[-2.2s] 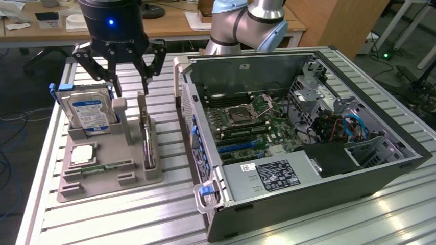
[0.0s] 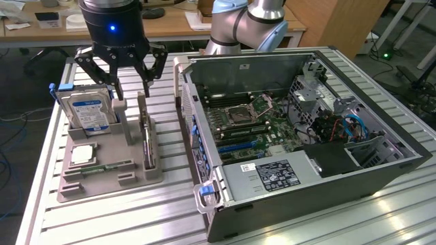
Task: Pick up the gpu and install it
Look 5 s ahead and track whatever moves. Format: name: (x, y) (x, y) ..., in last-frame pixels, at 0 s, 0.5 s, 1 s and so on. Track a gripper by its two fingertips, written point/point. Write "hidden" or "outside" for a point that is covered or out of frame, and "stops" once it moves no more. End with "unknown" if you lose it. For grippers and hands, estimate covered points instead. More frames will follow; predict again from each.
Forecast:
gripper: (146, 96)/(122, 98) (147, 96)/(123, 99) (147, 97)/(123, 100) (147, 98)/(124, 101) (148, 99)/(124, 102) (148, 100)/(125, 103) (149, 101)/(126, 103) stops

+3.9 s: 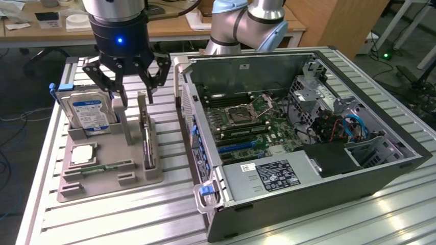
gripper: (150, 102)/(127, 104) (150, 102)/(127, 105) (150, 103)/(127, 106) (150, 105)/(128, 108) (150, 108)/(128, 111) (150, 110)/(128, 113) (150, 111)/(128, 113) (150, 112)/(128, 114) stops

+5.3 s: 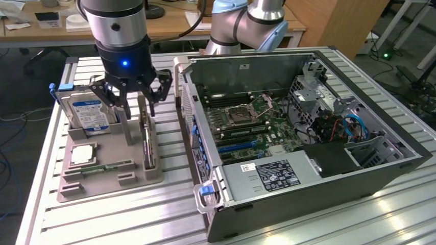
gripper: (152, 115)/(130, 117) (152, 116)/(130, 119) (152, 119)/(131, 122) (152, 120)/(131, 123) (153, 120)/(131, 123) (153, 121)/(131, 124) (153, 122)/(131, 125) (153, 123)/(132, 126) stops

